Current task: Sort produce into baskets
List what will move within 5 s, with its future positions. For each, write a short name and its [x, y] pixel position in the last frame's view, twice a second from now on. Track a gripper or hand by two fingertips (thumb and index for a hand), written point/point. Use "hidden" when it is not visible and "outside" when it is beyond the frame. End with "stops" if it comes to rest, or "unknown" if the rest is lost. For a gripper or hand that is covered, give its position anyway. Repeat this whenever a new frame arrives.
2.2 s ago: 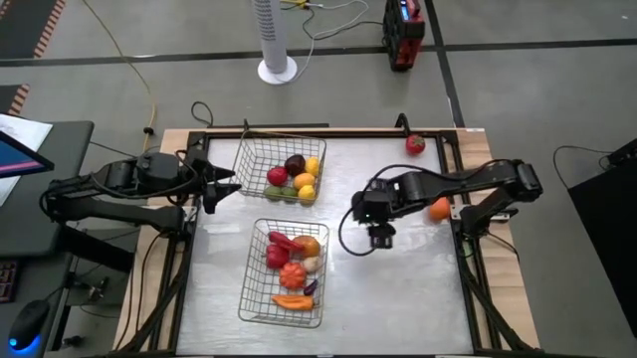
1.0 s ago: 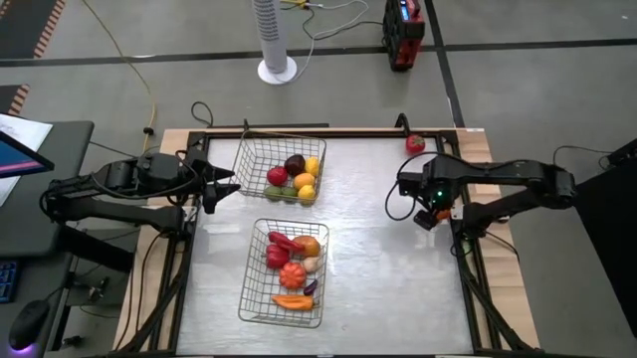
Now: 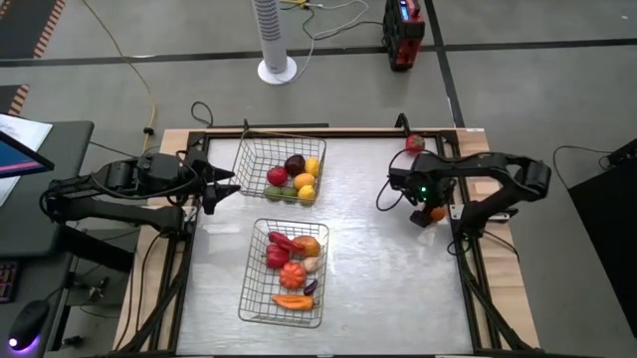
orange fruit: [435, 211] [381, 179] [335, 155] [322, 160] [309, 165] [297, 169] [284, 173] [277, 175] stops
red tomato with green stem: [415, 144] hidden hidden hidden [415, 144] [415, 144] [415, 144] [415, 144] [415, 144] [413, 145] [401, 148]
red apple: [277, 176] [277, 176] [277, 176] [277, 176] [277, 176] [271, 171] [264, 166] stops
robot's left gripper: [235, 175]/[240, 186] [235, 176]/[241, 187] [234, 168]/[241, 178] [236, 177]/[240, 188] [237, 179]/[240, 191] [231, 164]/[239, 173] [232, 159]/[241, 171] [234, 162]/[242, 173] [233, 161]/[242, 171] [233, 162]/[242, 172] [233, 166]/[241, 176]
robot's right gripper: [433, 223]/[446, 204] [404, 210]/[418, 195] [321, 161]/[331, 153] [301, 173]/[314, 167] [301, 177]/[315, 168] [308, 172]/[319, 159] [360, 149]/[378, 140] [401, 134]/[422, 129] [405, 147]/[427, 140] [403, 150]/[424, 143] [395, 157]/[413, 148]

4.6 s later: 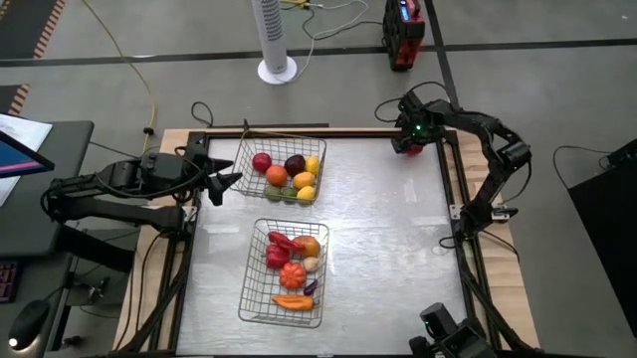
red tomato with green stem: [413, 145] [398, 149] [358, 153] [317, 143] [287, 158] [259, 180] [253, 183] stops
robot's left gripper: [234, 163]/[242, 173] [233, 166]/[241, 176] [232, 165]/[240, 174] [231, 163]/[240, 173] [235, 164]/[243, 173] [241, 159]/[246, 172] [214, 157]/[218, 163] [209, 161]/[211, 164] [216, 164]/[217, 166] [221, 167]/[221, 167] [232, 173]/[232, 173]
robot's right gripper: [403, 152]/[423, 145] [393, 159]/[409, 150] [355, 167]/[363, 151] [315, 151]/[326, 134] [294, 157]/[306, 138] [300, 136]/[310, 117] [327, 122]/[338, 109] [368, 120]/[379, 114] [385, 137]/[392, 133] [394, 157]/[398, 154] [404, 168]/[402, 164]

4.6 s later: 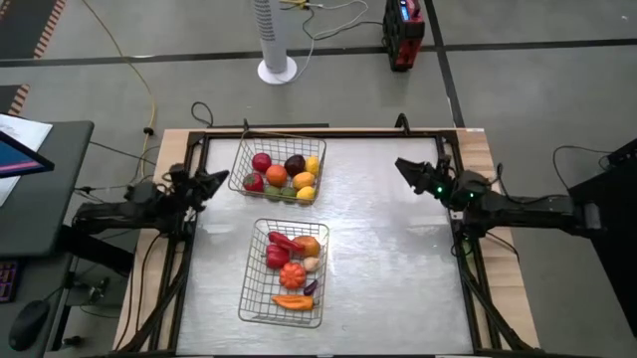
human hand: outside outside outside outside [18, 336]/[44, 306] [10, 336]/[33, 313] [3, 335]/[21, 319] [1, 329]/[22, 311] stops
robot's left gripper: [228, 172]/[228, 172] [232, 173]/[232, 173] [241, 181]/[241, 181] stops
robot's right gripper: [395, 161]/[397, 158] [404, 168]/[402, 165] [391, 184]/[394, 181] [391, 194]/[396, 191] stops

